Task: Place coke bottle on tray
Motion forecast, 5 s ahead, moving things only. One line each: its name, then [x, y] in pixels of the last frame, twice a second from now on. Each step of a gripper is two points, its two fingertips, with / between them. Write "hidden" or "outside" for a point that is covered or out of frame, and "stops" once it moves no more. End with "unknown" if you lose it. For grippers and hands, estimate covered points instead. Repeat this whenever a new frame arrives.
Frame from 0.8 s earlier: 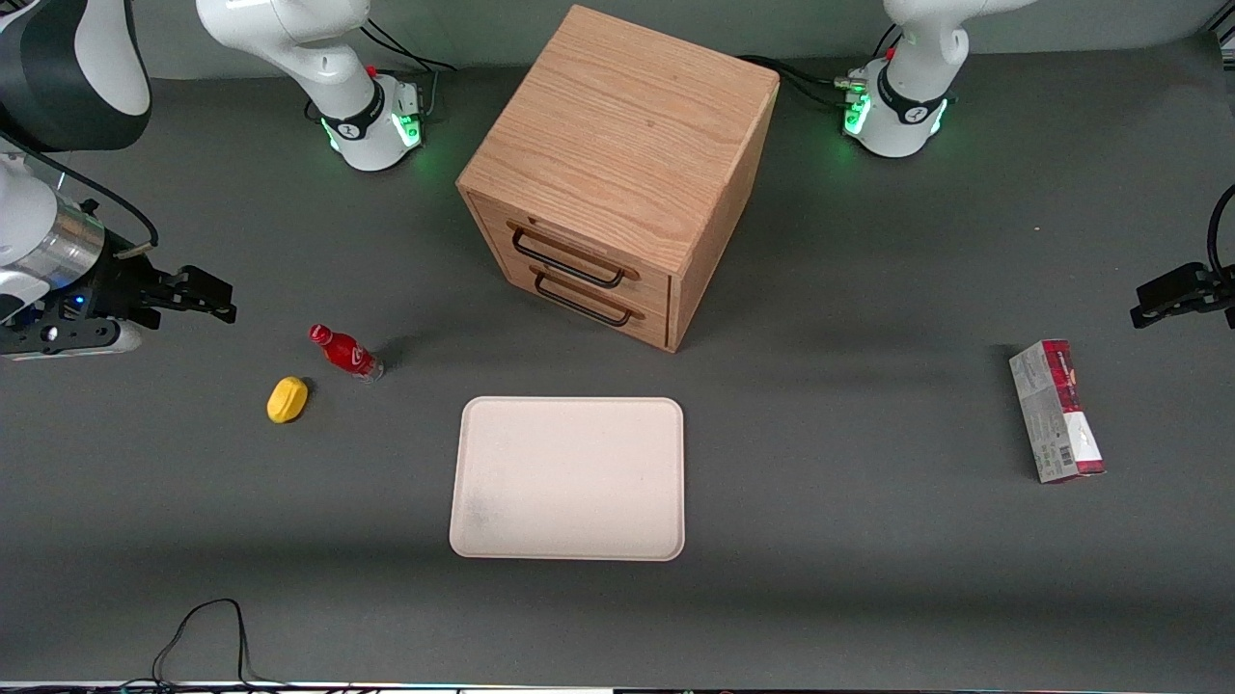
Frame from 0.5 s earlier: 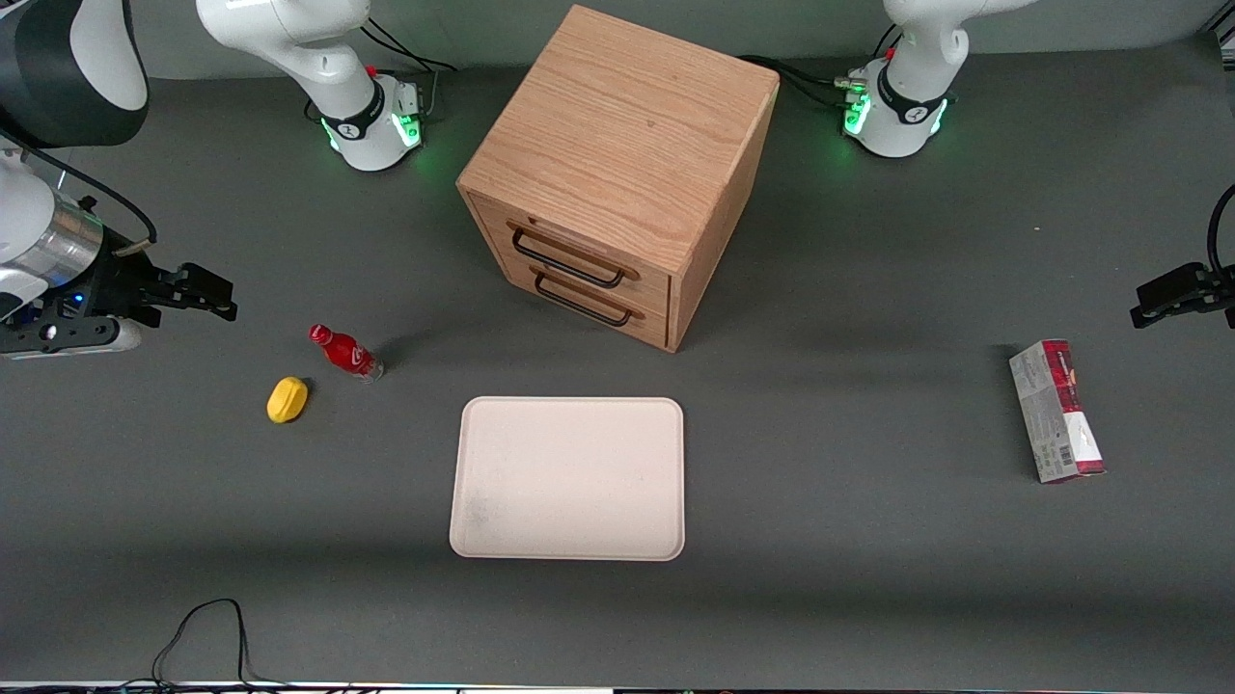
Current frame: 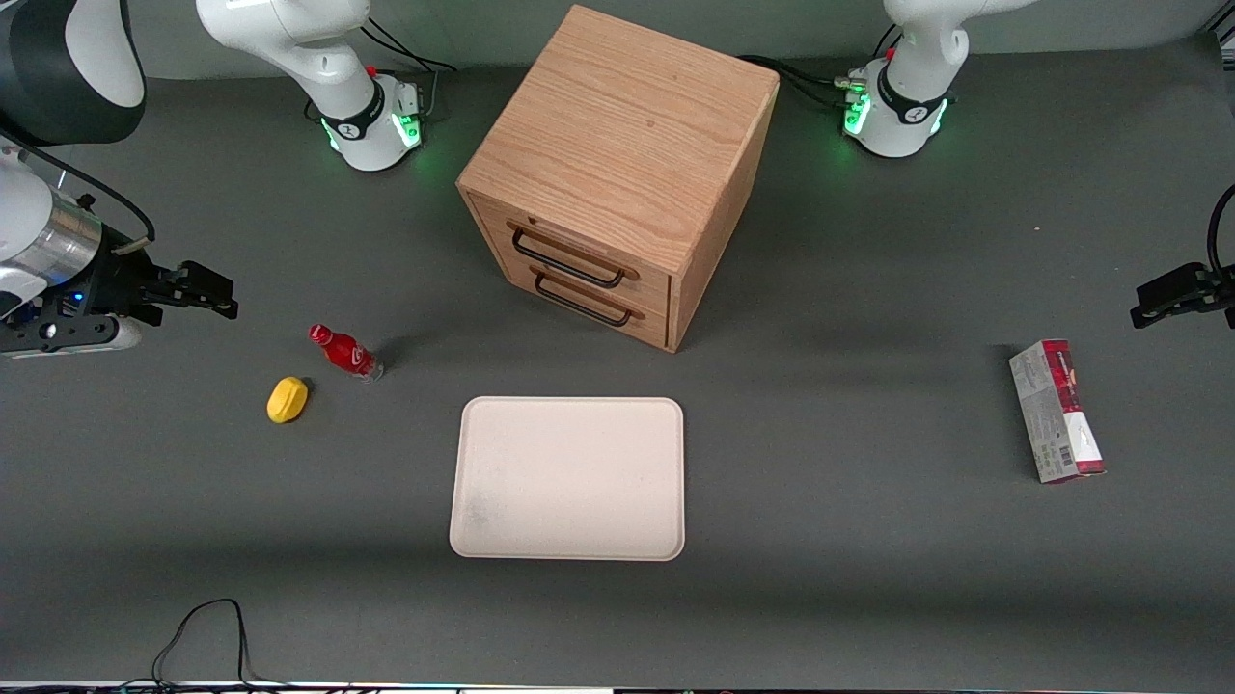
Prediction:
red coke bottle: [347, 353] [347, 353] [347, 353] [347, 353] [347, 353] [347, 353] [347, 353] [347, 353] [347, 353] [342, 358] [331, 372]
gripper: [164, 319]/[234, 312] [165, 319]/[235, 312] [174, 293]/[242, 286] [205, 243]/[268, 234] [228, 278]/[288, 270] [264, 327]/[321, 319] [290, 337]/[344, 330] [297, 335]/[346, 329] [316, 335]/[334, 332] [300, 326]/[319, 324] [204, 295]/[227, 292]

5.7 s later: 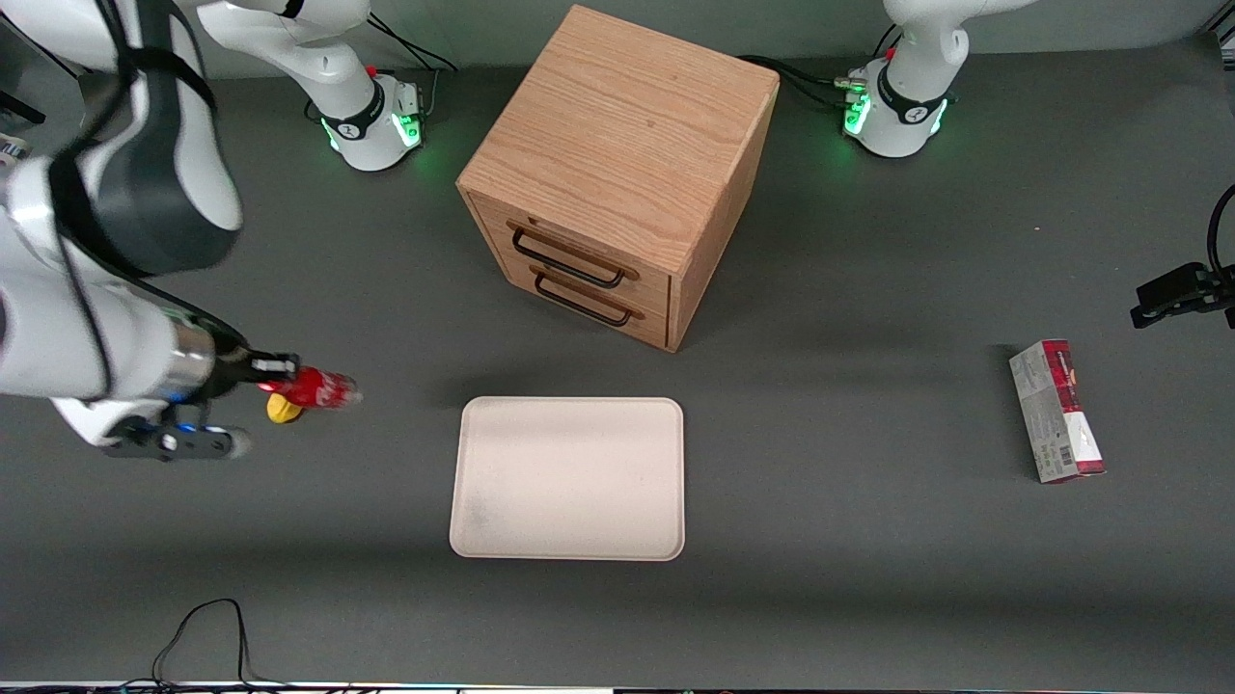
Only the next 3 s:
red coke bottle: [315, 389] [417, 461] [474, 501] stops
gripper: [274, 374]/[296, 374] [420, 469]/[439, 474] [446, 484]/[465, 488] [446, 483]/[466, 488] [423, 480]/[480, 494] [354, 436]/[417, 446] [227, 336]/[295, 332]

